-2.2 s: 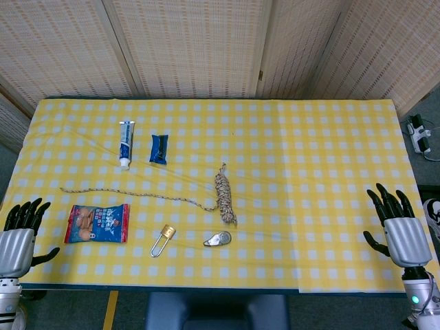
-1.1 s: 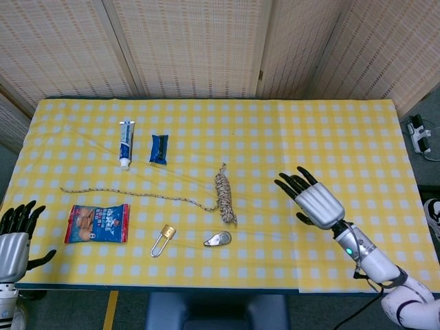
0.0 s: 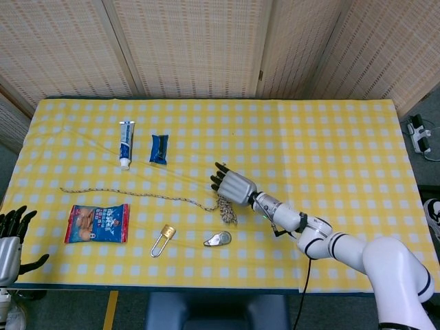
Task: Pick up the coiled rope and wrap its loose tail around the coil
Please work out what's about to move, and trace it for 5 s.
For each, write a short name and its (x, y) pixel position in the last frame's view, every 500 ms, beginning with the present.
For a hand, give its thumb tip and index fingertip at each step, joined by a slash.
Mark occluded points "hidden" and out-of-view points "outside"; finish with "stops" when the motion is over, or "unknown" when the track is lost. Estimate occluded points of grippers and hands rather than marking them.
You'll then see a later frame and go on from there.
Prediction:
speckled coiled rope: (205, 197) (206, 198) (202, 199) (198, 200) (203, 199) (217, 193) (241, 188) (255, 184) (258, 183) stops
left robot hand: (48, 255)/(36, 212) (48, 256)/(36, 212) (48, 256)/(37, 214) (48, 257)/(37, 215) (48, 258)/(38, 216) (53, 256)/(44, 214) (84, 237)/(85, 199) (126, 213)/(130, 189) (135, 202)/(138, 187) (135, 195)/(137, 187) (133, 192)/(134, 186)
right robot hand: (223, 197)/(212, 186) (221, 198)/(210, 190) (217, 200)/(206, 193) (214, 202)/(203, 195) (220, 200)/(209, 193) (238, 195)/(225, 184) (266, 191)/(257, 175) (281, 188)/(275, 173) (284, 187)/(279, 172) stops

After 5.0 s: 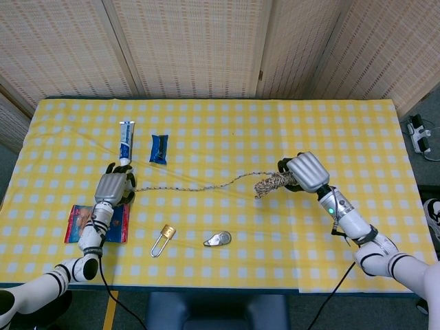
speckled coiled rope: (259, 182) (259, 182) (252, 188) (241, 197) (223, 212) (213, 210) (221, 187) (239, 171) (254, 168) (247, 183) (225, 205)
left robot hand: (133, 192)/(134, 186) (132, 192)/(132, 188) (135, 186)/(135, 182) (144, 179)/(145, 175) (176, 179)/(176, 175) (202, 195)/(204, 190) (190, 214)/(191, 210) (170, 219)/(171, 214) (153, 207)/(153, 202) (146, 192)/(146, 188) (166, 185)/(167, 181)
right robot hand: (285, 186)/(280, 171) (285, 186)/(280, 171) (276, 193)/(272, 178) (262, 204)/(258, 189) (237, 220)/(232, 205) (218, 218)/(217, 201) (226, 195)/(230, 175) (247, 180)/(254, 157) (264, 177)/(271, 153) (260, 191)/(263, 168) (237, 215)/(237, 194)

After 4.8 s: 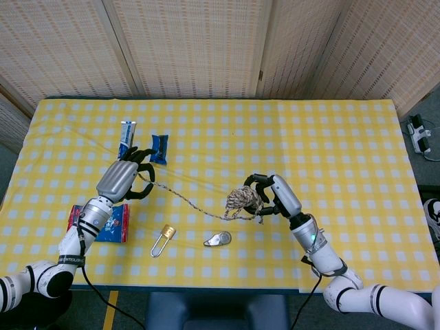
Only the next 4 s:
speckled coiled rope: (230, 199) (217, 214) (217, 210) (219, 199) (230, 174) (224, 174) (198, 196) (206, 197) (217, 190)
left robot hand: (152, 184)/(153, 180) (188, 187)/(189, 183) (214, 198)/(216, 193) (217, 203)/(219, 199) (183, 193)/(184, 189) (153, 185)/(153, 181) (142, 181)/(142, 177) (137, 182)/(137, 172) (135, 190)/(137, 158)
right robot hand: (245, 208)/(245, 187) (224, 224)/(224, 206) (211, 222)/(214, 202) (216, 208)/(217, 187) (229, 188)/(235, 168) (229, 188)/(232, 165) (206, 209)/(204, 185) (213, 210)/(211, 186) (225, 202)/(223, 175)

